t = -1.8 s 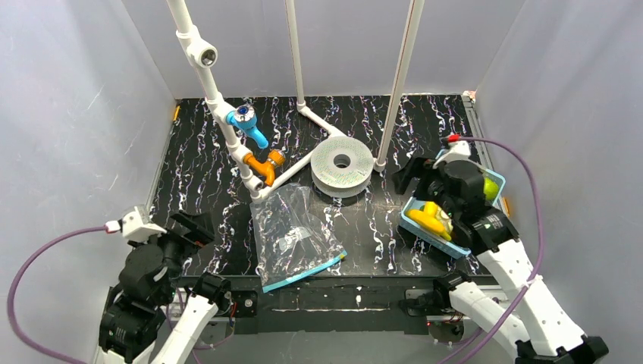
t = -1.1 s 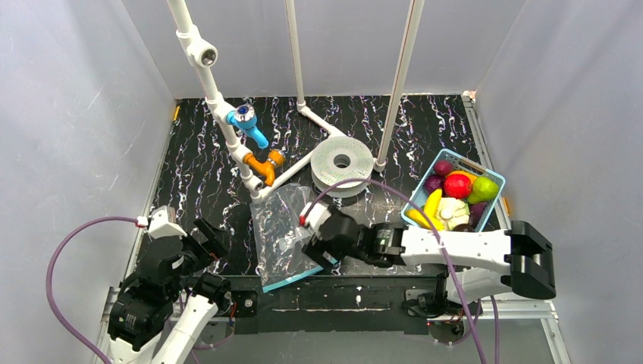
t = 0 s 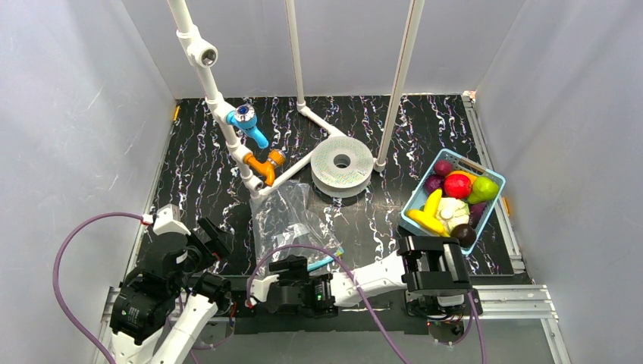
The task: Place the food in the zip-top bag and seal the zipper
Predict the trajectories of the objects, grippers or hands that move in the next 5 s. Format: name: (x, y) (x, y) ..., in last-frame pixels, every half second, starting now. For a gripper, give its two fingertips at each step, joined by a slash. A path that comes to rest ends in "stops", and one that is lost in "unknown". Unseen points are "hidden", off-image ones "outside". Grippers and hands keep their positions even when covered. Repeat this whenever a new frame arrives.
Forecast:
clear zip-top bag with blue zipper: (291, 234) (306, 221) (320, 207) (318, 213) (313, 221) (313, 221) (312, 221) (311, 221) (313, 221) (310, 223) (299, 227)
robot's left gripper: (204, 245)/(232, 234) (205, 246)/(233, 235) (251, 239)/(268, 233) (281, 231)/(294, 229) (310, 227)/(329, 232) (299, 222)/(327, 230) (308, 226)/(332, 236) (303, 225)/(332, 237) (311, 227)/(330, 234) (325, 229)/(325, 229) (310, 209)/(310, 209)
robot's right gripper: (289, 276)/(290, 256) (295, 250)/(295, 250) (323, 217)/(323, 217) (327, 207)/(327, 207) (319, 207)/(319, 207) (324, 208)/(324, 208) (325, 209)/(325, 209) (329, 210)/(329, 210) (328, 212)/(328, 212) (331, 212)/(331, 212) (342, 206)/(342, 206)

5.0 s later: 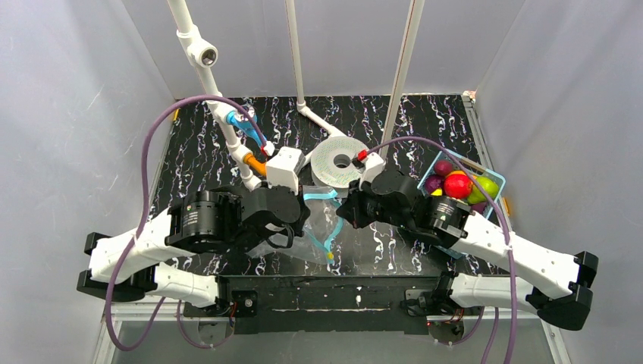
robot's left gripper: (308, 210)/(308, 210) (311, 231)/(311, 231) (321, 226)/(321, 226) (318, 225)/(320, 226) (312, 228)/(312, 228) (306, 228)/(306, 228) (312, 231)/(312, 231) (307, 234)/(307, 234) (311, 232)/(311, 232) stops
robot's right gripper: (338, 211)/(338, 211) (322, 228)/(348, 219) (318, 241)/(337, 241) (329, 239)/(329, 239) (323, 244)/(323, 244) (337, 241)/(339, 240) (351, 222)/(368, 213) (401, 204)/(419, 210) (426, 220)/(439, 234) (428, 214)/(446, 236) (427, 212)/(442, 233)

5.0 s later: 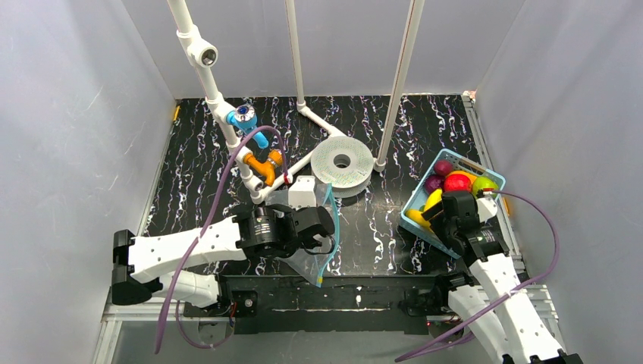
clear zip-top bag with blue zipper: (306, 232) (307, 232) (307, 231) (306, 228) (314, 226) (320, 222) stops
yellow banana: (428, 223) (431, 206) (378, 199) (364, 207) (345, 197) (336, 182) (325, 226) (321, 245) stops
yellow banana: (433, 208) (431, 214) hidden hidden (421, 203) (421, 203) (420, 203) (419, 208) stops
white cauliflower with green leaves: hidden (450, 225) (437, 221) (444, 209) (443, 208) (441, 208) (441, 208) hidden (435, 217) stops
robot's left gripper: (315, 232)/(315, 232) (319, 231)/(319, 231) (315, 231)/(315, 231) (317, 229)/(317, 229) (322, 226)/(322, 226) (329, 224)/(329, 224) stops
robot's right gripper: (427, 213)/(440, 231) (434, 204)/(441, 211) (394, 195)/(401, 197) (365, 223)/(370, 217) (349, 208)/(357, 202) (340, 187)/(350, 182) (325, 219)/(350, 198) (365, 201)/(394, 191) (409, 192)/(433, 204) (418, 186)/(434, 197) (424, 189)/(430, 193)

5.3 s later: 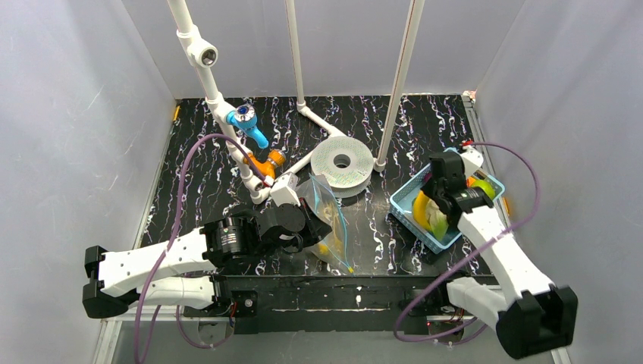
yellow banana: (421, 208) (393, 188) (354, 211) (337, 221) (332, 220) (334, 233) (334, 242) stops
white cauliflower with green leaves: (437, 215) (433, 213) (432, 213) (431, 213) (430, 213) (430, 213) (430, 213) (430, 213) (430, 213) (427, 212) (424, 208)
robot's right gripper: (429, 184)/(435, 188) (390, 166)/(395, 166) (362, 223)/(358, 213) (341, 217)/(338, 207) (328, 212)/(327, 203) (321, 218)/(320, 187) (353, 184)/(375, 163) (410, 176)/(438, 187) (437, 198)/(458, 222) (427, 195)/(446, 218) (426, 195)/(443, 213)

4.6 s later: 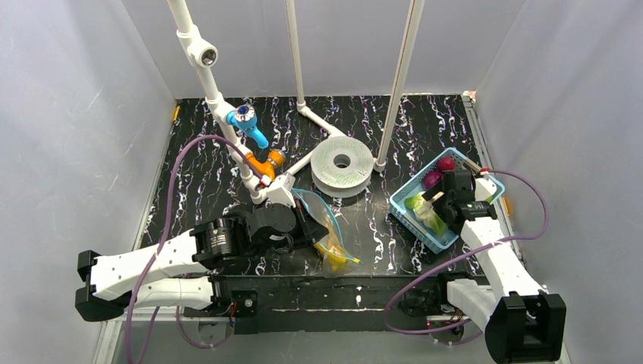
clear zip-top bag with blue zipper: (323, 230) (323, 231) (323, 231) (323, 231) (323, 231) (323, 231) (323, 231) (323, 231) (315, 231) (290, 232) (296, 239)
yellow banana: (331, 254) (331, 254) (331, 254) (331, 254) (331, 254) (331, 254) (331, 254) (331, 254) (322, 254) (292, 254) (286, 260)
yellow banana: (334, 243) (334, 243) (334, 243) (334, 243) (334, 243) (334, 243) (334, 243) (334, 243) (324, 242) (295, 242) (295, 252)
white cauliflower with green leaves: (426, 211) (424, 208) (425, 203) (429, 196) (426, 202) (423, 211) (421, 209) (420, 207) (420, 201) stops
robot's left gripper: (327, 230)/(327, 230) (330, 231)/(330, 231) (330, 231)/(330, 231) (330, 231)/(330, 231) (330, 231)/(330, 231) (330, 231)/(330, 231) (329, 231)/(329, 231) (329, 231)/(329, 231) (329, 231)/(329, 231) (312, 224)/(312, 224) (299, 238)/(299, 238)
robot's right gripper: (431, 198)/(450, 220) (426, 195)/(442, 214) (429, 192)/(446, 209) (430, 186)/(448, 199) (439, 194)/(440, 195) (431, 190)/(455, 210) (425, 197)/(447, 219) (414, 203)/(438, 221) (413, 193)/(437, 210) (415, 192)/(441, 207) (421, 172)/(440, 197)

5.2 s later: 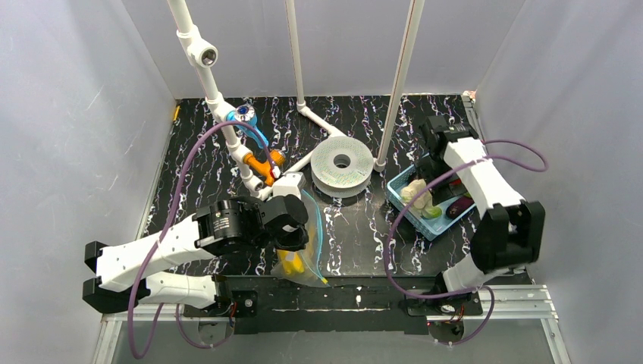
clear zip-top bag with blue zipper: (299, 239) (301, 239) (303, 237) (305, 238) (309, 238) (311, 237) (313, 236) (319, 235) (321, 237) stops
yellow banana: (287, 260) (292, 260) (302, 253) (306, 255) (309, 257) (310, 258) (311, 261) (312, 261) (310, 261) (315, 261) (316, 261)
yellow banana: (296, 252) (299, 252) (305, 241) (309, 240) (312, 240) (314, 241) (315, 245) (316, 252) stops
white cauliflower with green leaves: (420, 198) (420, 199) (422, 202) (425, 205) (409, 185) (364, 182) (340, 211) (328, 215) (328, 223) stops
robot's left gripper: (308, 238)/(308, 238) (308, 237)/(308, 237) (305, 236)/(305, 236) (307, 237)/(307, 237) (309, 236)/(309, 236) (313, 236)/(313, 236) (313, 235)/(313, 235) (313, 233)/(313, 233) (316, 233)/(316, 233) stops
robot's right gripper: (423, 180)/(436, 205) (418, 181)/(428, 205) (415, 186)/(423, 208) (419, 198)/(425, 208) (423, 180)/(436, 194) (352, 184)/(361, 180) (333, 221)/(331, 216) (329, 217)/(341, 217) (322, 231)/(337, 223) (323, 231)/(345, 216) (323, 233)/(346, 215)

